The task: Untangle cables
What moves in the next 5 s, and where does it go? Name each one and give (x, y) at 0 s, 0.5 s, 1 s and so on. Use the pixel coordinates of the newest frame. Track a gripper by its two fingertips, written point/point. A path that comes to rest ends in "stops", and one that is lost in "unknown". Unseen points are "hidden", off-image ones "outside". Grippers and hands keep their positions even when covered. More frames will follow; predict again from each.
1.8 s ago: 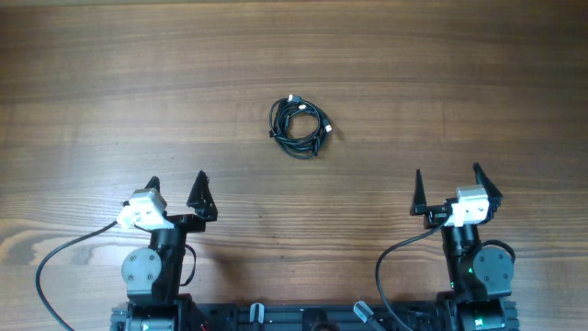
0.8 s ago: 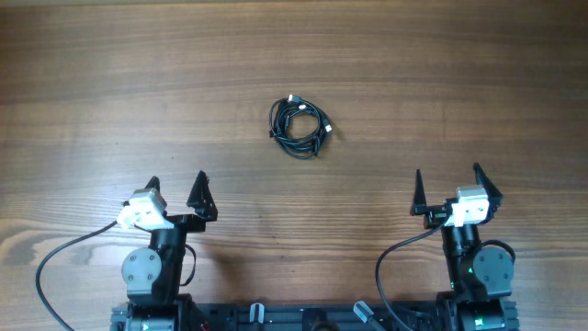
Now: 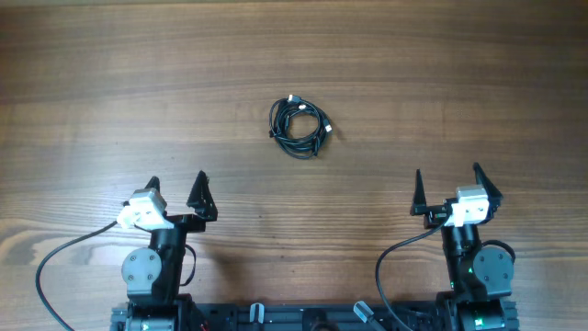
robot's left gripper: (158, 178)/(201, 173) (158, 172)/(202, 170) (158, 170)/(205, 173) (181, 151)/(224, 136) (218, 161)/(246, 149) (244, 158)/(273, 148) (252, 168)/(287, 157) (252, 167)/(288, 154) (260, 166)/(286, 157) stops

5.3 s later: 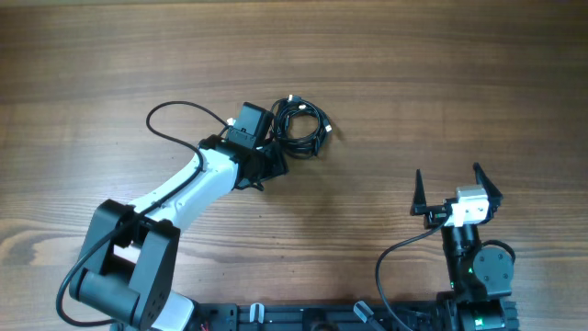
robot's left gripper: (260, 172)/(284, 164) (261, 175)/(281, 168) (264, 173)/(275, 169) (269, 169)/(269, 169) (268, 168)/(271, 167) (250, 174)/(288, 160) (250, 174)/(288, 161) (250, 174)/(288, 160) (250, 174)/(288, 160) (277, 160)/(282, 158) (270, 137)/(287, 125)

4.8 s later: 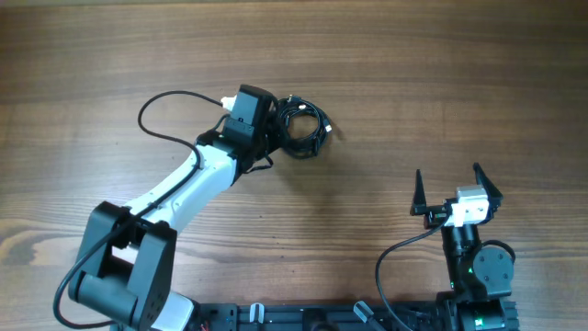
coiled black cable bundle: (300, 128) (301, 131) (307, 171) (306, 171) (306, 171) (320, 193) (326, 201) stops
robot's left gripper: (276, 134)/(282, 130) (284, 145)/(289, 141) (282, 169)/(286, 168) (271, 169)/(293, 163) (273, 138)/(289, 134) (294, 180)/(298, 179) (273, 133)/(296, 124) (262, 133)/(290, 122) (262, 133)/(290, 121) (262, 133)/(290, 121) (262, 125)/(283, 122)

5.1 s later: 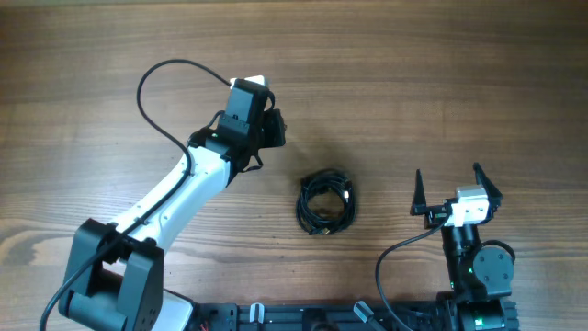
coiled black cable bundle: (326, 201) (326, 201) (326, 201) (326, 201) (326, 201) (328, 196) (328, 182) (323, 166) (319, 150) stops
robot's left gripper: (266, 123)/(283, 122) (317, 163)/(328, 178) (324, 174)/(330, 186) (324, 155)/(326, 157) (315, 163)/(328, 180) (322, 177)/(325, 183) (314, 143)/(314, 143) (287, 134)/(288, 134) (295, 136)/(295, 136) (290, 141)/(312, 136) (277, 135)/(295, 131)
robot's right gripper: (419, 171)/(472, 164) (419, 171)/(472, 164) (419, 171)/(472, 164) (419, 171)/(472, 164) (419, 171)/(472, 164) (419, 171)/(472, 164) (419, 171)/(472, 164) (419, 171)/(472, 164) (401, 178)/(450, 164) (384, 168)/(414, 165) (360, 154)/(380, 175)

